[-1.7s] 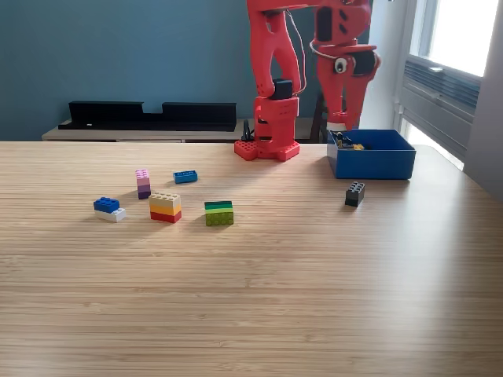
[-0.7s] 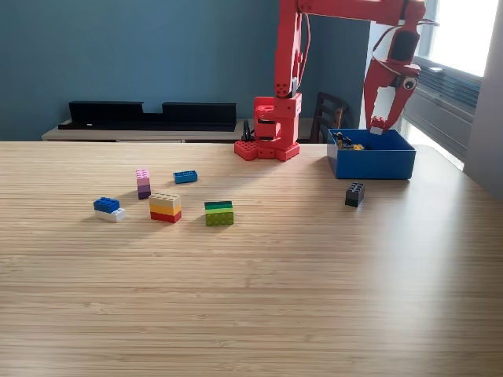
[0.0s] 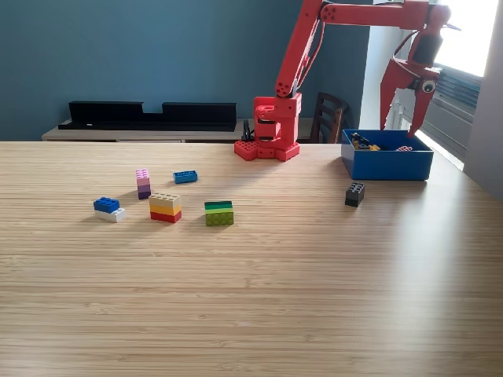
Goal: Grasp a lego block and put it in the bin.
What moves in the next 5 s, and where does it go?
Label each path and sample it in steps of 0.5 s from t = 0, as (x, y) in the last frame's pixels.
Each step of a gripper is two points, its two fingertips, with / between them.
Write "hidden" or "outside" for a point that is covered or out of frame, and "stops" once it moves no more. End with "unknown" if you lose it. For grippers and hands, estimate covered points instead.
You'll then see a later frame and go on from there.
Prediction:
gripper: (385, 133)/(404, 139) (417, 115)/(417, 115) (382, 134)/(382, 134) (347, 137)/(347, 137) (317, 138)/(317, 138) (225, 136)/(225, 136) (171, 133)/(171, 133) (187, 144)/(167, 152) (187, 155)/(165, 167) (177, 184)/(156, 201) (163, 209)/(144, 226)

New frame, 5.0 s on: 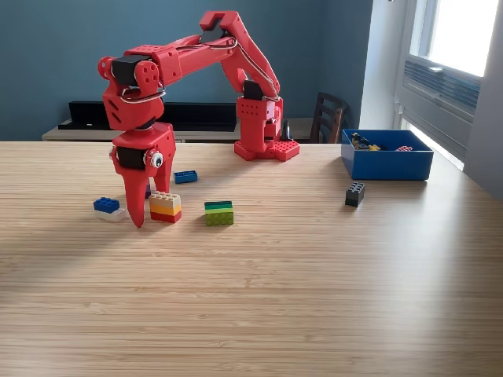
tan, yellow and red lego stack: (165, 207) (166, 208) (176, 201) (199, 162) (288, 140) (372, 125) (395, 129) hidden hidden hidden hidden
gripper: (163, 210)/(144, 226) (173, 218)/(167, 224) (180, 213)/(175, 217) (186, 175)/(181, 178) (287, 151)/(288, 154) (379, 135)/(385, 137) (391, 124)/(398, 126) (392, 124)/(432, 133) (376, 134)/(377, 135) (294, 147)/(294, 147) (287, 147)/(287, 147)

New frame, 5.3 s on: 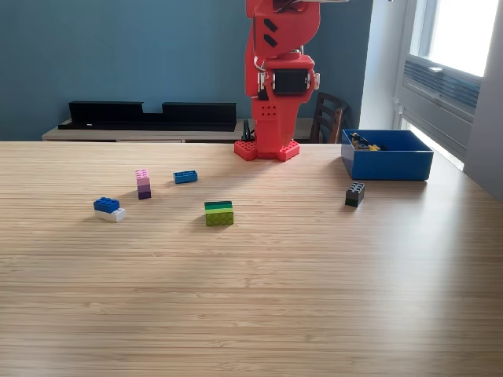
pink and purple lego stack: (143, 184) (143, 184) (143, 184) (143, 184) (143, 184) (143, 184) (143, 184) (143, 184) (149, 183) (155, 182) (160, 171)
gripper: (287, 147)/(287, 147) (272, 148)/(272, 148) (181, 146)/(181, 146) (166, 149)/(127, 153) (160, 146)/(114, 150) (156, 145)/(110, 148) (148, 155)/(103, 157) (167, 174)/(128, 179) (174, 188)/(144, 192) (165, 189)/(158, 190) (164, 185)/(157, 185)

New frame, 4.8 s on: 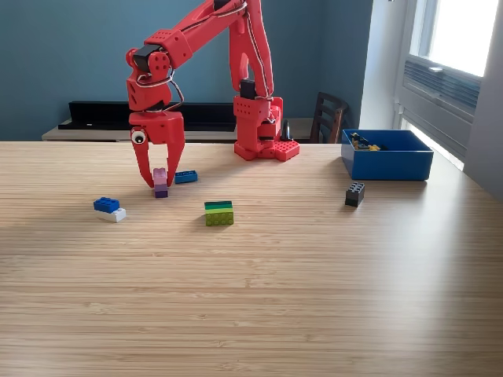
pink and purple lego stack: (160, 182) (160, 155) (251, 132) (340, 116) (395, 111) (395, 118) (385, 143) (383, 148) stops
gripper: (165, 189)/(158, 189) (165, 163)/(157, 164) (212, 129)/(205, 130) (337, 128)/(338, 129) (391, 122)/(397, 123) (391, 119)/(397, 121) (391, 120)/(412, 125) (363, 132)/(363, 132) (305, 143)/(305, 143) (299, 143)/(299, 143) (259, 137)/(259, 137)

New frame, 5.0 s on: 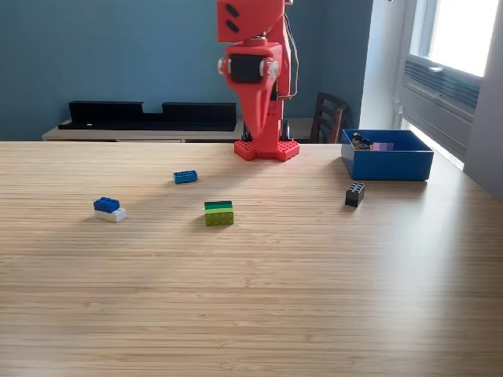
blue and white lego stack: (109, 210) (109, 210) (109, 210) (109, 210) (109, 210) (109, 210) (114, 209) (120, 207) (126, 206) (177, 168) (273, 126)
gripper: (259, 137)/(259, 137) (159, 148)/(159, 148) (135, 153)/(113, 154) (131, 173)/(105, 178) (115, 192)/(82, 200) (122, 204)/(96, 214) (118, 209)/(95, 218) (108, 213)/(101, 215) (128, 213)/(122, 216) (173, 175)/(167, 178) (263, 133)/(262, 135)

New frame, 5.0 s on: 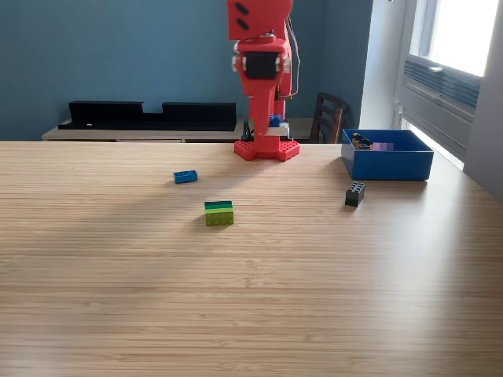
blue and white lego stack: (273, 126) (334, 116) (377, 108) (380, 123) (373, 150) stops
gripper: (263, 133)/(262, 135) (350, 124)/(354, 126) (371, 115)/(377, 116) (379, 118)/(385, 119) (377, 120)/(404, 124) (369, 123)/(369, 123) (331, 128)/(331, 128) (321, 129)/(321, 129) (258, 136)/(258, 136) (226, 161)/(221, 166) (219, 179)/(215, 194)

